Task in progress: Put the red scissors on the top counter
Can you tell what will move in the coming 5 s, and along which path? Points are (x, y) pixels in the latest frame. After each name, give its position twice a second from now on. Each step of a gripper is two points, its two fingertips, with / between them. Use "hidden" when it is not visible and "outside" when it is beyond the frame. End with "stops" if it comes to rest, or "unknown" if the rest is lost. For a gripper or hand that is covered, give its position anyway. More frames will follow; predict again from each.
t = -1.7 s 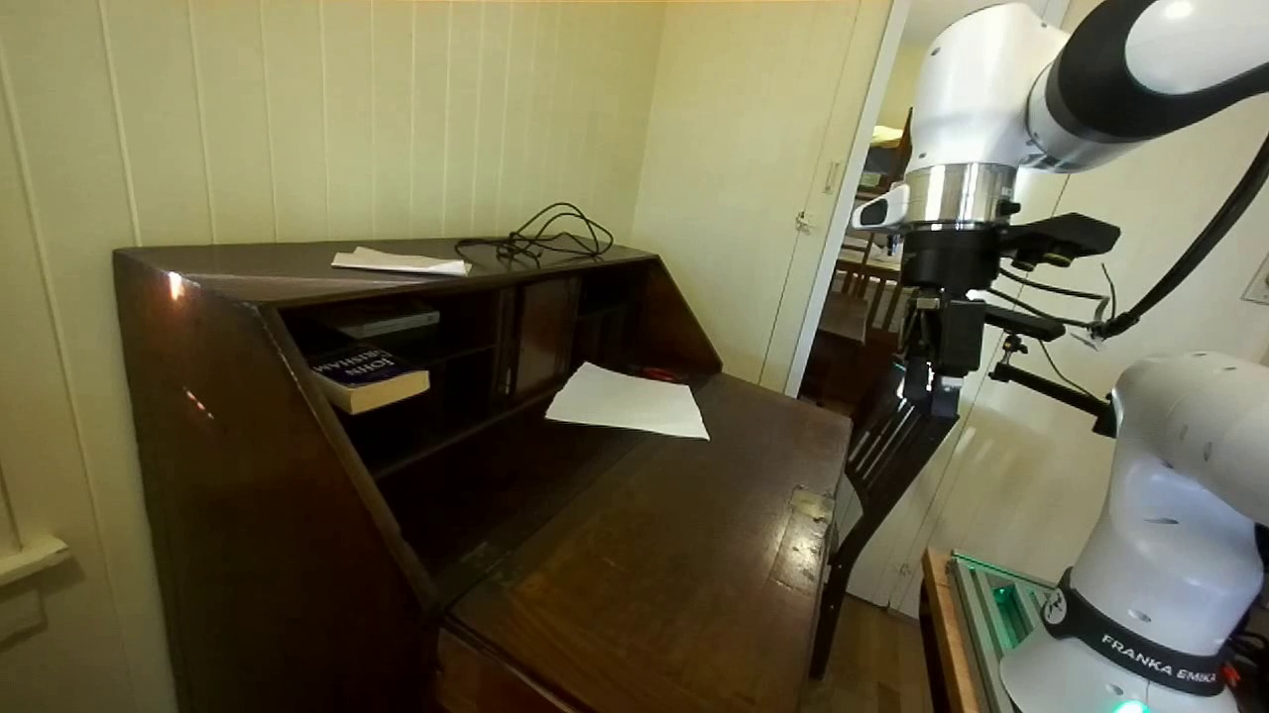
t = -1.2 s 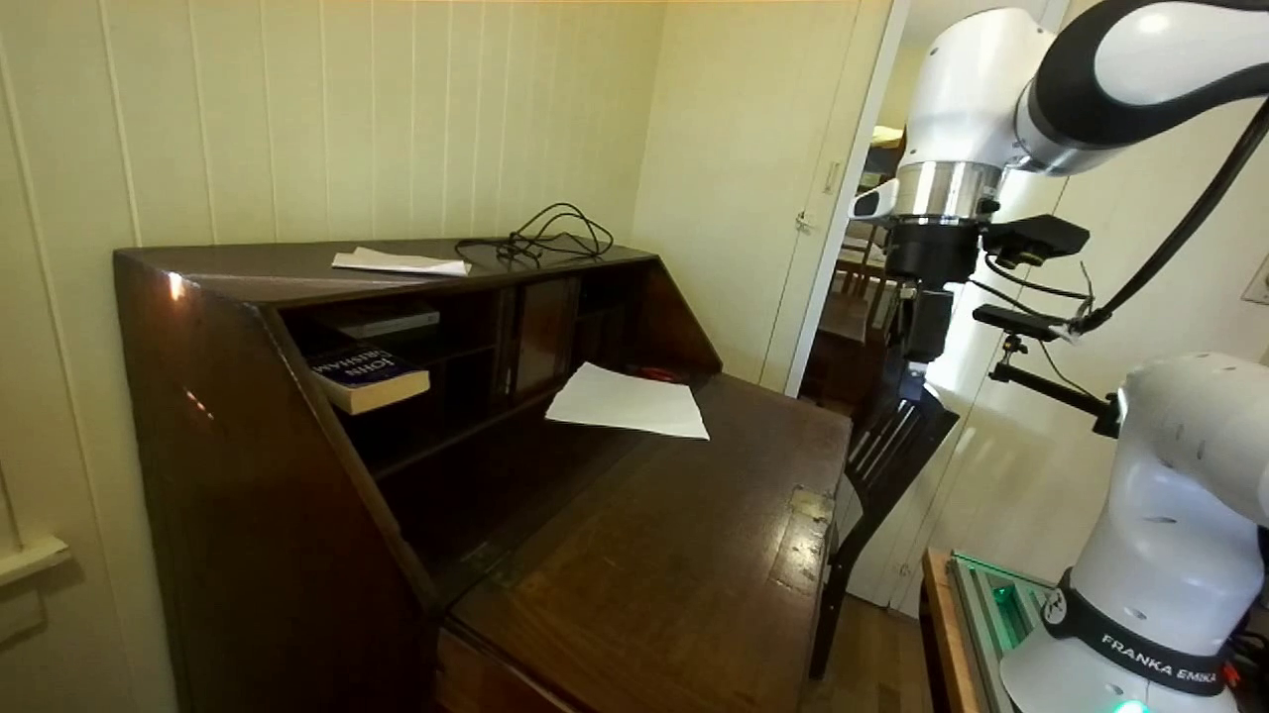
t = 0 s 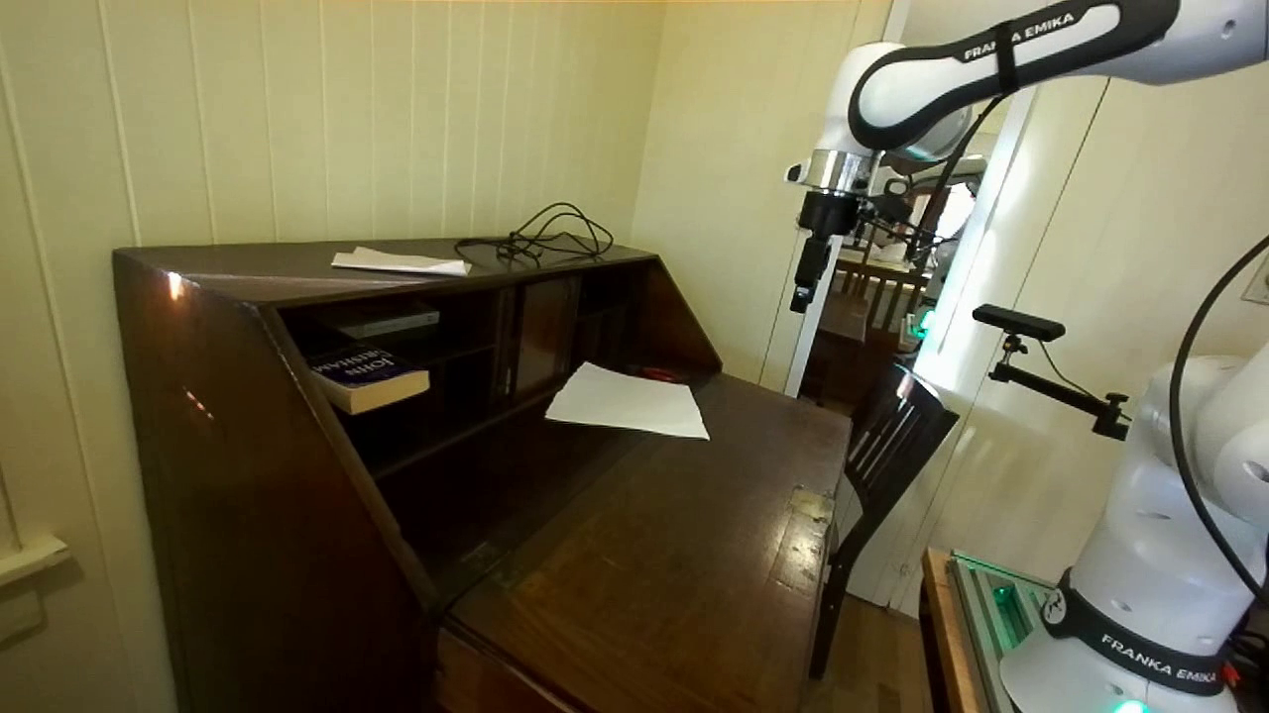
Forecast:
gripper: (805, 301)/(797, 311) (817, 308)/(810, 318) (813, 306)/(807, 317) (785, 307)/(776, 318) (752, 307)/(741, 321) (736, 318)/(725, 327) (727, 320)/(715, 330) (704, 340)/(689, 352) (690, 356)/(674, 365) (690, 353)/(673, 363) (678, 351)/(659, 362)

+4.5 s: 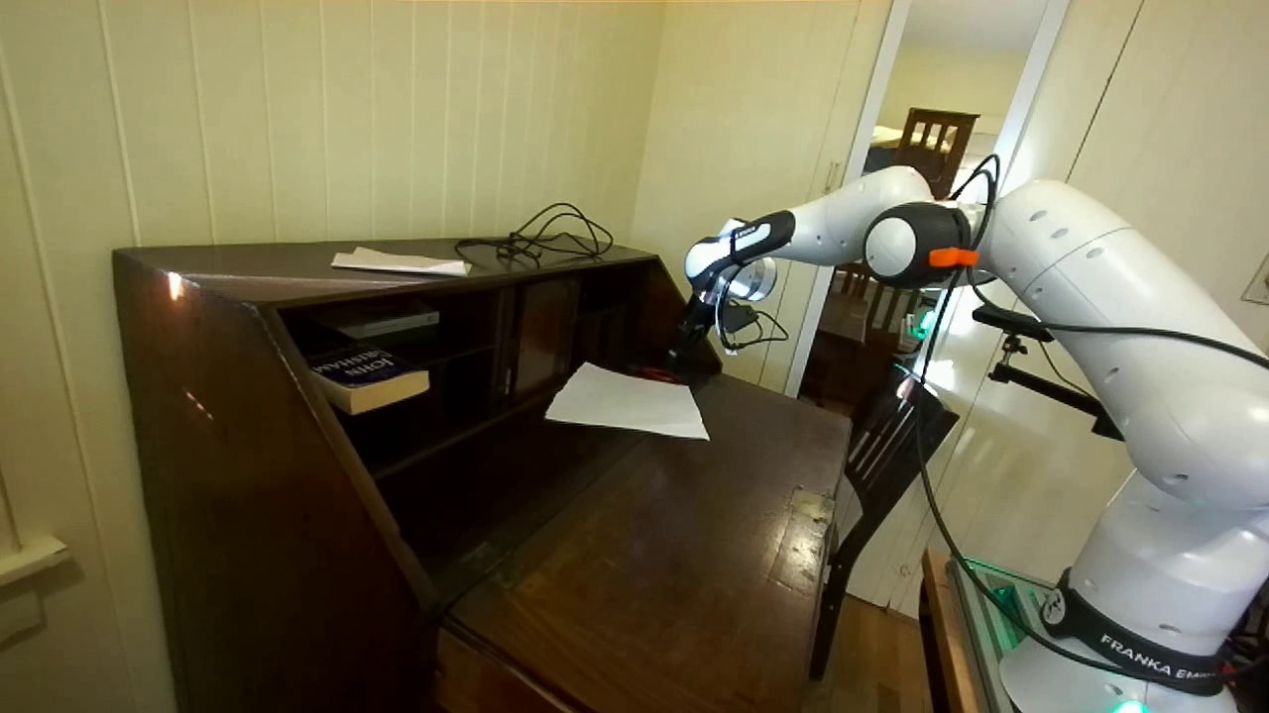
gripper: (690, 352)/(673, 362) (677, 352)/(659, 363) (680, 364)/(661, 374) (683, 369)/(664, 379) (681, 360)/(667, 371) (682, 358)/(668, 370) (671, 359)/(658, 372) (673, 370)/(661, 381) stops

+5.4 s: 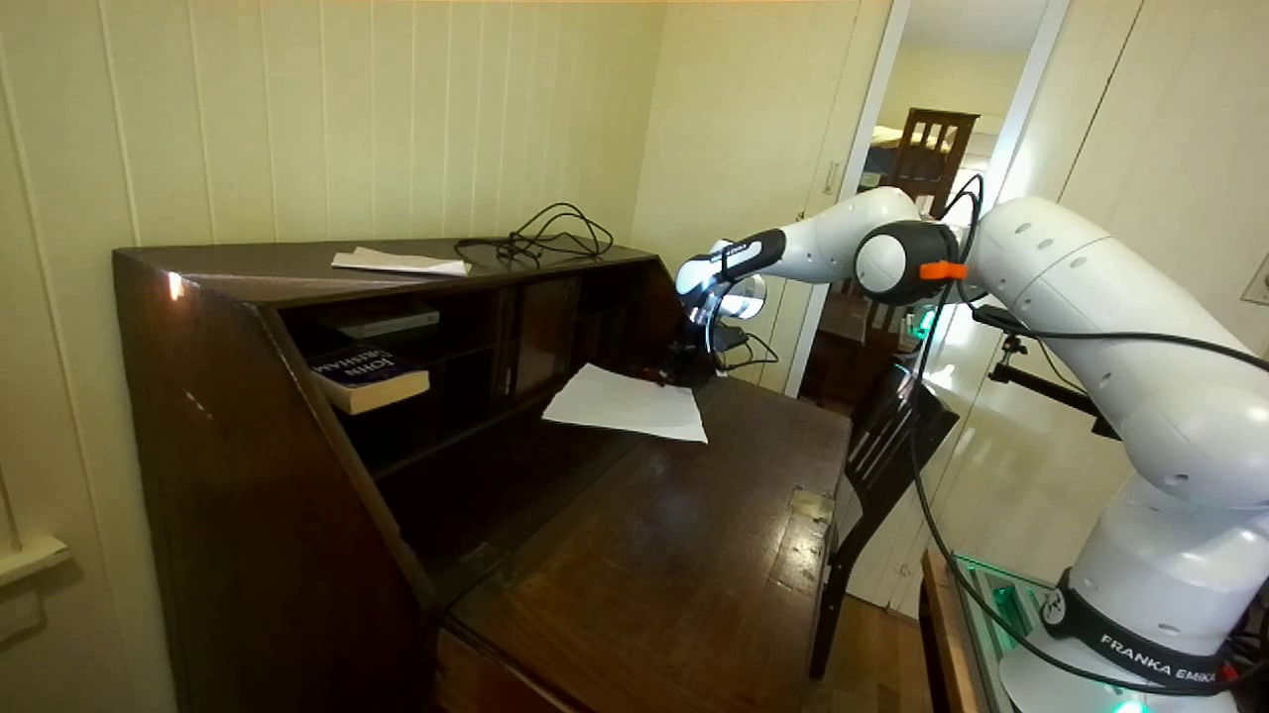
red scissors: (652, 374) (652, 372) (652, 370) (650, 369) (647, 369) (646, 368) (663, 359) (685, 347) (693, 321) (671, 262) (597, 212)
gripper: (681, 376)/(663, 384) (683, 373)/(665, 380) (686, 370)/(668, 377) (679, 368)/(660, 375) (674, 371)/(659, 377) (672, 370)/(660, 375) (686, 346)/(677, 352) (711, 346)/(708, 350) (715, 325)/(719, 328) (688, 263)/(692, 271) (612, 209)/(612, 221)

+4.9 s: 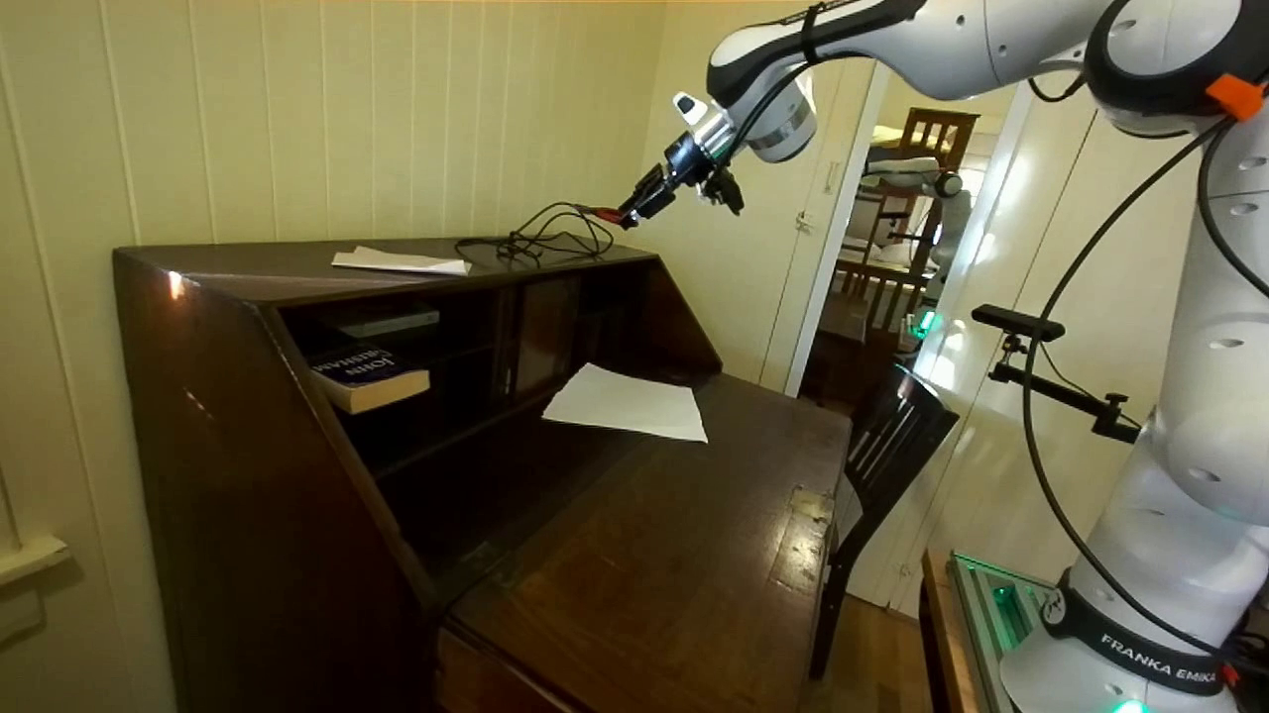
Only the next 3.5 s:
red scissors: (605, 214) (547, 199) (519, 202) (505, 213) (489, 234) (478, 244) (473, 248) (472, 254)
gripper: (623, 215)/(623, 226) (570, 200)/(568, 208) (538, 206)/(534, 211) (536, 210)/(533, 215) (516, 238)/(510, 244) (508, 246)/(500, 252) (501, 252)/(492, 258) (500, 257)/(490, 263)

